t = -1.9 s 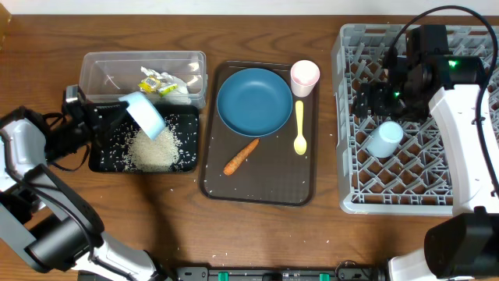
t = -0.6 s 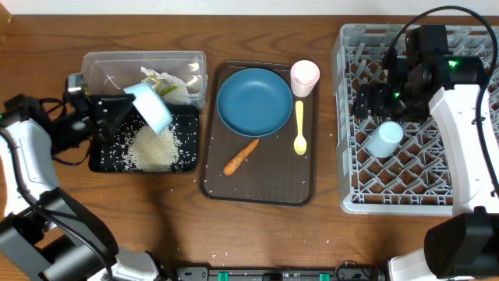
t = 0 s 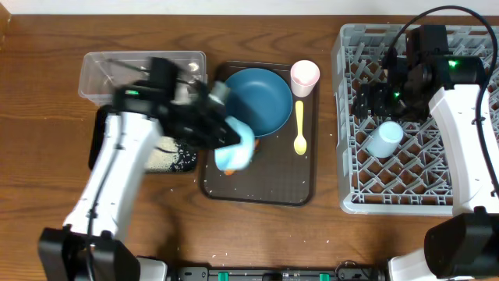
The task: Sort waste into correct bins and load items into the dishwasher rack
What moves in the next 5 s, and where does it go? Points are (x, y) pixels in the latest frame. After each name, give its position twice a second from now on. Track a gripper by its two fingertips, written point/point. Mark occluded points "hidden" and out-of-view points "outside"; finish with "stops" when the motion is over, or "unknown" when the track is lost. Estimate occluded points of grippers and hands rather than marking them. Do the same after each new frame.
light blue bowl: (234, 144) (265, 166) (268, 169) stops
pink cup: (304, 78) (304, 78) (304, 78) (304, 78) (304, 78) (304, 78) (304, 78) (304, 78) (304, 79) (297, 84) (269, 53)
dark blue plate: (254, 102) (254, 102) (254, 102) (254, 102) (254, 102) (254, 102) (254, 102) (254, 102) (254, 102) (249, 105) (243, 107)
robot's left gripper: (245, 146)/(246, 146) (284, 180)/(284, 181) (280, 181)/(287, 188) (280, 148)/(298, 163) (259, 91)/(293, 107) (264, 37)/(303, 51) (273, 58)/(303, 68) (281, 55)/(306, 61) (285, 70)/(297, 73) (289, 73)/(290, 73) (246, 46)/(247, 46)
robot's right gripper: (353, 110)/(391, 113) (353, 111)/(391, 114) (353, 111)/(391, 114) (353, 110)/(391, 113) (353, 110)/(391, 112) (355, 105)/(393, 107) (362, 103)/(403, 104) (364, 106)/(406, 107) (365, 106)/(407, 107) (366, 106)/(409, 107) (360, 83)/(401, 82)

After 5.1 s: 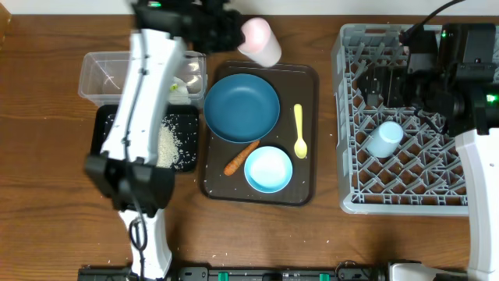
pink cup: (260, 42) (272, 44) (278, 48) (294, 57) (297, 58) (341, 70) (415, 124) (430, 153) (425, 160) (419, 163) (413, 165)
robot's left gripper: (242, 38)/(243, 37) (257, 41)/(257, 41) (266, 43)/(266, 43) (284, 52)/(285, 52) (283, 53)/(284, 52) (260, 62)/(267, 62) (244, 74)/(253, 75) (252, 80)/(261, 83) (257, 84)/(267, 87) stops
robot's right gripper: (356, 79)/(397, 77) (328, 66)/(350, 40) (307, 78)/(317, 46) (289, 76)/(297, 49) (290, 74)/(298, 51) (331, 73)/(348, 67) (413, 122)/(436, 134) (420, 149)/(444, 162) (416, 147)/(439, 160) (408, 149)/(437, 166) (408, 140)/(438, 158)

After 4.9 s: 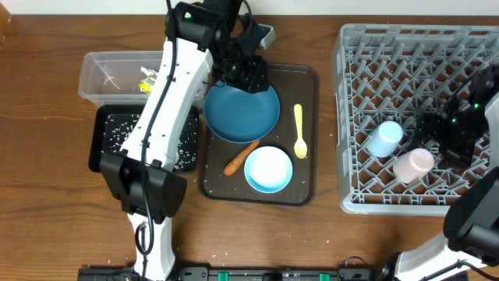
light blue bowl: (268, 169) (268, 169) (268, 169) (268, 169) (268, 169) (268, 169) (270, 166) (273, 157) (339, 83) (393, 25) (401, 46)
robot's left gripper: (257, 84)/(266, 87) (226, 77)/(238, 80) (176, 75)/(189, 73) (167, 77)/(181, 75) (173, 92)/(185, 90) (167, 91)/(191, 87) (167, 89)/(193, 85) (167, 89)/(193, 84) (161, 89)/(199, 83) stops
robot's right gripper: (407, 144)/(438, 162) (381, 90)/(413, 97) (301, 107)/(327, 104) (275, 135)/(298, 132) (278, 152)/(295, 149) (280, 165)/(289, 164) (284, 160)/(289, 159) (292, 157)/(292, 157) (366, 97)/(366, 97) (429, 23)/(429, 23) (414, 44)/(414, 44)

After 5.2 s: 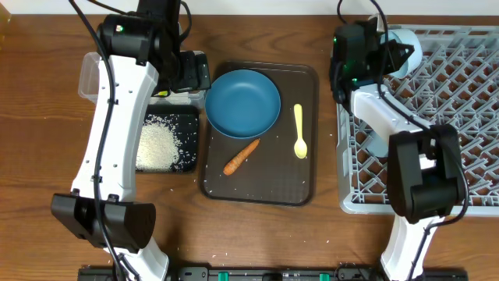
light blue bowl: (404, 53) (408, 51) (413, 52) (402, 54) (394, 58) (387, 63) (380, 68) (380, 68) (380, 68) (380, 68) hidden
dark blue plate: (242, 104) (242, 104) (242, 104) (242, 104) (242, 104) (242, 104) (242, 104) (242, 104) (244, 104) (246, 103) (303, 62)
robot's right gripper: (413, 50)/(413, 50) (418, 48)/(418, 48) (421, 49)/(421, 49) (409, 53)/(409, 53) (365, 55)/(381, 48) (344, 56)/(365, 48) (283, 77)/(317, 70) (274, 99)/(287, 101) (279, 108)/(283, 109) (279, 111)/(279, 111) (335, 62)/(335, 62)

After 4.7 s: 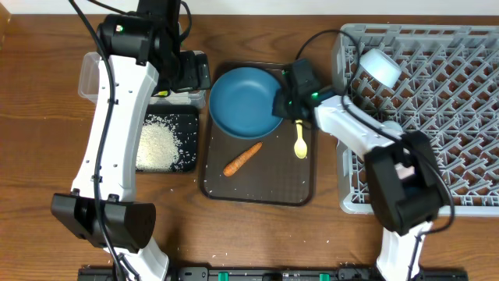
dark blue plate: (246, 103) (340, 34) (458, 33) (483, 50) (485, 55) (481, 56) (474, 58) (452, 70) (443, 77) (435, 85) (431, 87)
robot's right gripper: (284, 103)/(284, 103) (401, 42)/(401, 42) outside outside outside outside (490, 36)/(494, 33) (448, 33)/(478, 14) (448, 12)/outside (305, 81)/(339, 63) (285, 103)/(306, 103)

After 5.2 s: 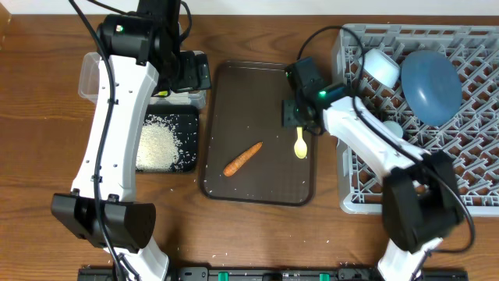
yellow plastic spoon: (299, 133) (299, 133) (294, 131) (311, 117) (342, 94) (358, 104) (356, 124) (353, 129) stops
robot's left gripper: (159, 89)/(202, 82) (159, 89)/(202, 82) (159, 89)/(202, 82) (159, 89)/(202, 82) (159, 89)/(202, 82) (159, 89)/(202, 82) (159, 89)/(202, 82) (160, 86)/(202, 78) (171, 96)/(210, 89) (209, 140)/(240, 147) (222, 155)/(247, 165)
robot's right gripper: (286, 118)/(305, 119) (289, 134)/(302, 136) (294, 134)/(294, 134) (292, 135)/(292, 135) (334, 90)/(334, 90) (364, 107)/(364, 107) (352, 111)/(367, 109) (330, 117)/(352, 114) (336, 111)/(373, 110) (347, 101)/(387, 100) (348, 101)/(387, 100)

